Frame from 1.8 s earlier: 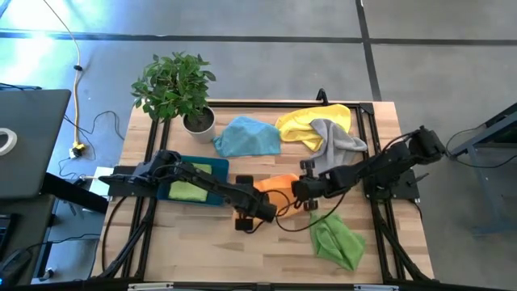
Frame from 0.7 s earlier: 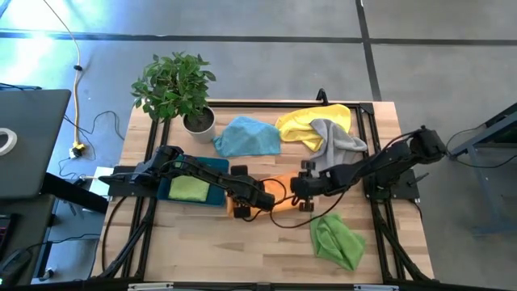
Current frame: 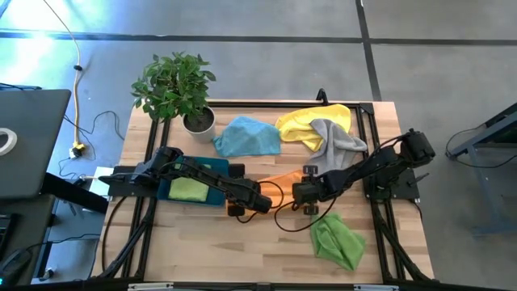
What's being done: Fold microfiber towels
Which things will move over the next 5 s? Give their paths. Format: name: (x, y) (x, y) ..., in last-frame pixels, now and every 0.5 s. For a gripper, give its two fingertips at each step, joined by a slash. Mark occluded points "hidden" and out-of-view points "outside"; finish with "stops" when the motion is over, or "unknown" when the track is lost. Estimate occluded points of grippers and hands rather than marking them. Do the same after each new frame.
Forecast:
orange microfiber towel: (269, 192) (273, 191) (276, 189) (278, 188) (278, 188) (283, 188) (287, 188) (288, 188) (288, 188) (285, 188) (282, 190)
robot's left gripper: (233, 182)/(233, 190) (232, 181)/(231, 188) (241, 190)/(237, 196) (238, 184)/(234, 189) (242, 176)/(238, 180) (244, 179)/(241, 185) (250, 179)/(247, 185) (248, 187)/(246, 193) (251, 190)/(249, 196) (252, 190)/(250, 197) (251, 196)/(249, 203)
robot's right gripper: (302, 194)/(302, 186) (310, 190)/(310, 183) (315, 186)/(314, 179) (314, 186)/(313, 179) (312, 186)/(311, 179) (311, 185)/(310, 179) (302, 185)/(304, 178) (297, 174)/(298, 167) (296, 169)/(297, 167) (296, 169)/(297, 165) (296, 170)/(296, 170)

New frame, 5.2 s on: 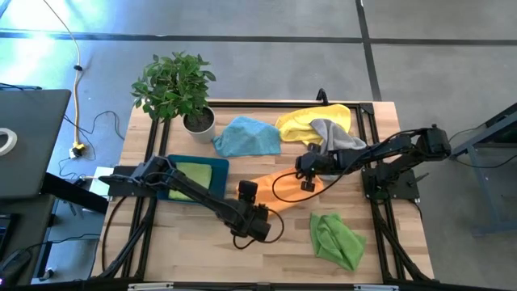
orange microfiber towel: (280, 190) (280, 190) (279, 190) (279, 189) (279, 189) (278, 188) (285, 177) (294, 170) (302, 165) stops
robot's left gripper: (249, 199)/(248, 206) (249, 201)/(248, 208) (250, 199)/(249, 206) (250, 199)/(249, 206) (250, 199)/(249, 206) (246, 205)/(245, 212) (243, 212)/(242, 219) stops
robot's right gripper: (297, 168)/(297, 167) (308, 162)/(308, 162) (310, 168)/(313, 162) (314, 185)/(318, 180) (313, 182)/(316, 180) (311, 179)/(311, 179) (316, 159)/(316, 159) (322, 138)/(322, 138) (319, 138)/(319, 138) (313, 143)/(313, 143) (315, 136)/(315, 136)

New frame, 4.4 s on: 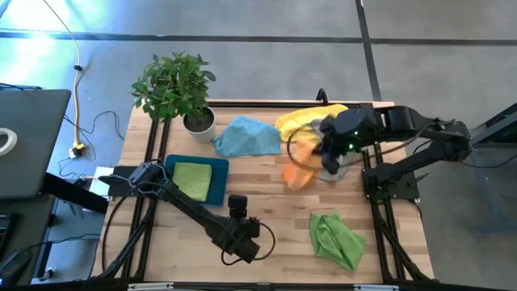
orange microfiber towel: (304, 165) (296, 168) (304, 177) (305, 205) (315, 209) (321, 210) (320, 210) (319, 210) (317, 210) (314, 208) (315, 204)
robot's left gripper: (243, 213)/(243, 220) (243, 213)/(243, 220) (243, 213)/(243, 220) (249, 208)/(249, 215) (283, 211)/(282, 219) (312, 204)/(311, 212) (318, 192)/(318, 200) (317, 188)/(316, 196) (317, 196)/(315, 204) (312, 189)/(311, 197) (311, 192)/(310, 200)
robot's right gripper: (310, 151)/(310, 151) (309, 151)/(309, 151) (311, 190)/(311, 190) (317, 185)/(317, 184) (335, 195)/(335, 195) (348, 201)/(348, 201) (343, 196)/(343, 196) (339, 195)/(339, 195) (330, 193)/(330, 193) (327, 189)/(327, 189) (328, 182)/(328, 182)

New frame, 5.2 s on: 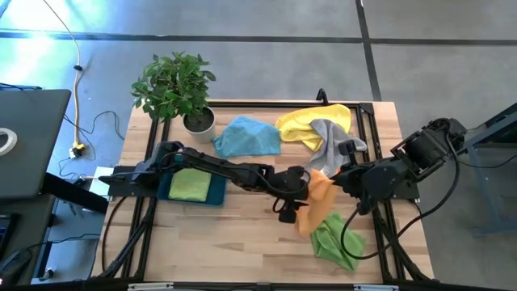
orange microfiber towel: (316, 202) (314, 205) (312, 208) (289, 203) (267, 229) (261, 212) (258, 202) (257, 200) (256, 202) (248, 205) (246, 206)
robot's left gripper: (309, 199)/(308, 206) (311, 195)/(311, 197) (303, 207)/(303, 207) (269, 207)/(269, 207) (241, 244)/(241, 244) (246, 211)/(246, 211) (247, 193)/(248, 195) (244, 181)/(246, 188) (228, 213)/(229, 220) (216, 229)/(216, 235) (206, 240)/(205, 246)
robot's right gripper: (328, 182)/(328, 182) (329, 182)/(329, 182) (332, 180)/(332, 180) (315, 186)/(315, 186) (291, 210)/(291, 210) (283, 196)/(283, 196) (286, 177)/(286, 177) (293, 165)/(293, 165) (289, 184)/(289, 184) (266, 198)/(266, 198) (256, 211)/(256, 211)

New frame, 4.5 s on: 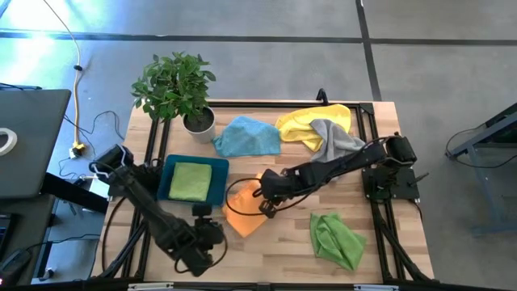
orange microfiber towel: (248, 205) (246, 206) (246, 208) (245, 211) (248, 213) (249, 213) (251, 214) (252, 215) (262, 222) (271, 225) (269, 213)
robot's left gripper: (216, 229)/(216, 235) (206, 240)/(205, 246) (201, 245)/(201, 251) (205, 242)/(205, 248) (212, 237)/(213, 242) (216, 231)/(217, 237) (223, 220)/(224, 226) (227, 212)/(228, 217) (247, 209)/(247, 215) (269, 205)/(268, 218) (269, 199)/(269, 212)
robot's right gripper: (266, 198)/(266, 198) (256, 211)/(256, 211) (243, 224)/(245, 221) (250, 227)/(251, 219) (266, 197)/(270, 189) (264, 202)/(267, 195) (265, 211)/(267, 206) (266, 208)/(266, 207) (273, 215)/(273, 215) (276, 215)/(276, 215) (271, 204)/(271, 204)

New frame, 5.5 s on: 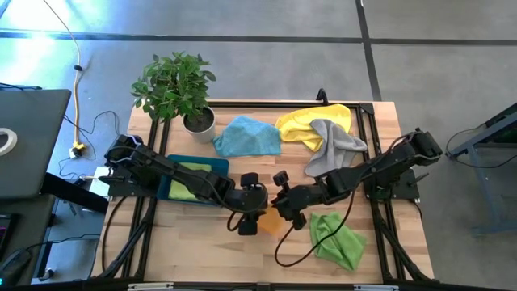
orange microfiber towel: (268, 213) (265, 214) (253, 199) (233, 176) (211, 175) (193, 179) stops
robot's left gripper: (266, 202)/(266, 212) (266, 207)/(266, 208) (248, 193)/(249, 194) (222, 176)/(223, 176) (192, 175)/(193, 175) (175, 179)/(177, 179) (167, 179)/(175, 181) (202, 172)/(210, 176) (238, 193)/(244, 200) (251, 213)/(256, 222) (253, 218)/(257, 228)
robot's right gripper: (270, 204)/(270, 204) (270, 206)/(270, 205) (287, 200)/(285, 194) (292, 196)/(291, 191) (292, 196)/(292, 191) (292, 196)/(292, 191) (293, 196)/(292, 189) (294, 167)/(295, 160) (272, 172)/(272, 165) (264, 170)/(264, 164) (271, 145)/(274, 140)

